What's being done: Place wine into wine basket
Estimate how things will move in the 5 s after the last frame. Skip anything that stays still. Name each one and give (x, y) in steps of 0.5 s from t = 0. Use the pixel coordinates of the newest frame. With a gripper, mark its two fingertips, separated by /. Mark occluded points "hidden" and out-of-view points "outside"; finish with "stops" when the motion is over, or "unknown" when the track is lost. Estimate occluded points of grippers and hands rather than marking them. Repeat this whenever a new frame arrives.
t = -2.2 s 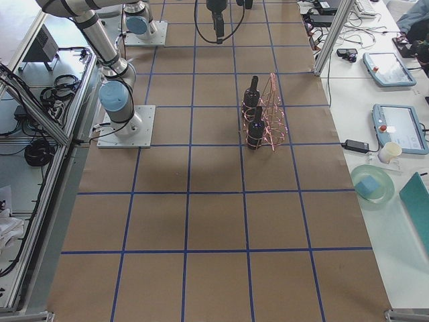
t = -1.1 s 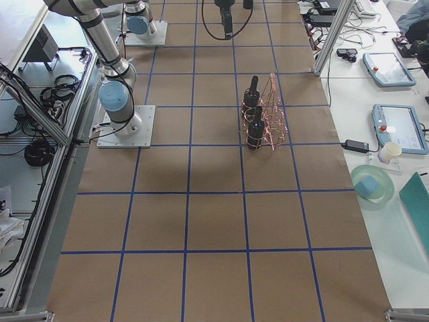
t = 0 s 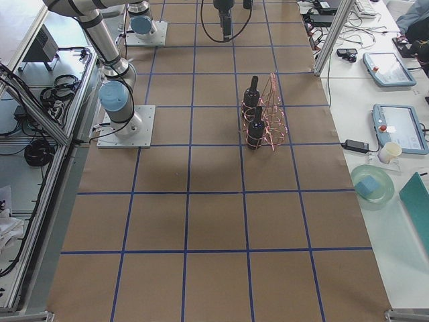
robot's right gripper: (224, 29)/(226, 43) (224, 29)/(226, 43) (224, 29)/(227, 43) (224, 28)/(227, 42) (224, 30)/(226, 44) (228, 32)/(230, 46) (229, 34)/(232, 48) stops

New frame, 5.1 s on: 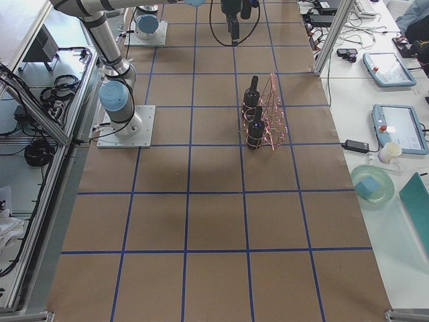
dark wine bottle: (246, 5) (236, 16) (226, 27) (221, 32) (217, 35) stops
robot's left gripper: outside outside (229, 9)/(229, 12) (222, 15)/(221, 18) (221, 17)/(221, 20) (223, 13)/(222, 18) outside/(230, 1) outside outside outside outside
robot's right gripper: (231, 34)/(234, 47) (231, 35)/(234, 48) (231, 35)/(234, 48) (230, 35)/(234, 48) (230, 35)/(233, 48) (230, 34)/(232, 47) (226, 32)/(229, 45) (224, 22)/(225, 34) (224, 11)/(223, 22) (222, 8)/(219, 18) (218, 6)/(216, 16)

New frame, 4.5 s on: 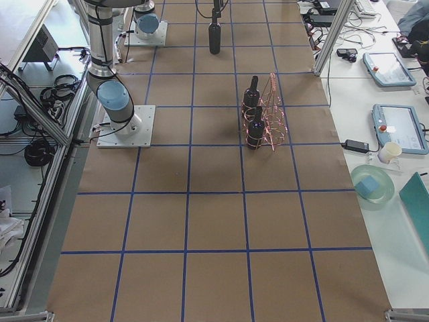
dark wine bottle: (214, 35) (214, 35) (214, 35) (214, 35) (214, 35) (215, 34) (215, 32) (215, 30) (220, 39) (227, 53) (234, 67)
robot's right gripper: (222, 8)/(219, 18) (218, 6)/(216, 16) (215, 8)/(213, 18) (215, 11)/(215, 21) (215, 14)/(215, 21) (215, 16)/(215, 21) (214, 16)/(215, 20) (216, 12)/(216, 15) (212, 9)/(213, 12) (209, 21)/(211, 25) (226, 41)/(228, 46)

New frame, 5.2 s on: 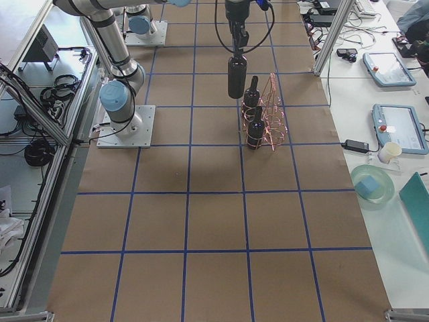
dark wine bottle: (237, 72) (251, 86) (255, 94) (257, 97) (258, 99) (259, 100) (258, 103) (258, 107) (256, 112) (254, 117) (254, 117)
robot's right gripper: (236, 49)/(238, 54) (252, 64)/(256, 70) (256, 75)/(260, 81) (259, 77)/(263, 82) (261, 80)/(265, 85) (260, 81)/(263, 86) (258, 83)/(262, 88) (259, 88)/(262, 93) (259, 95)/(262, 100) (256, 99)/(259, 105) (256, 97)/(260, 106)

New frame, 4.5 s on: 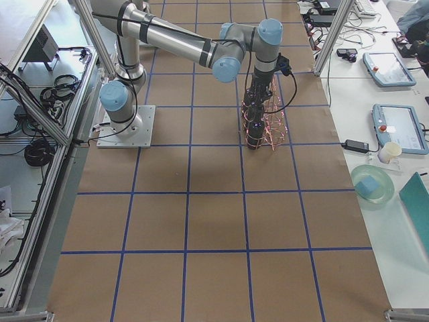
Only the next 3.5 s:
robot's right gripper: (256, 99)/(259, 105) (256, 97)/(260, 106) (257, 78)/(261, 94) (236, 39)/(238, 53) (228, 31)/(230, 44) stops

